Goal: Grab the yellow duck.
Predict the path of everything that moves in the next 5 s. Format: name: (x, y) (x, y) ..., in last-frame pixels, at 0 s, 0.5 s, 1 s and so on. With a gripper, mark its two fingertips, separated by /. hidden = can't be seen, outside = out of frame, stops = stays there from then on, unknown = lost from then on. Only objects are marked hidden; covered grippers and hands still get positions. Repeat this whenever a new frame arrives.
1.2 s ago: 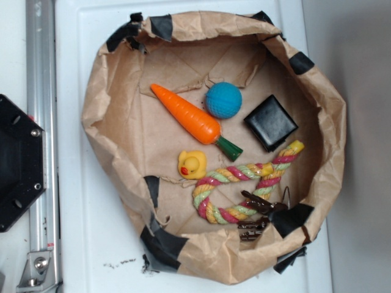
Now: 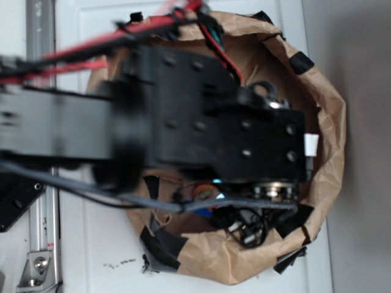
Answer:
orange toy carrot: hidden hidden (202, 117) (202, 117) (204, 115) (206, 112) (204, 114) (203, 116) (203, 116) (212, 115) (212, 116)
multicolored twisted rope: (243, 185) (242, 186) (239, 186) (234, 183) stops
black robot gripper: (247, 125)/(244, 180) (233, 144)/(225, 193) (211, 151)/(198, 197) (184, 119)/(178, 169) (188, 116)/(183, 166) (199, 125)/(192, 173) (186, 114)/(178, 162) (179, 107)/(170, 156) (178, 113)/(171, 162) (190, 121)/(181, 168) (188, 116)/(182, 163)

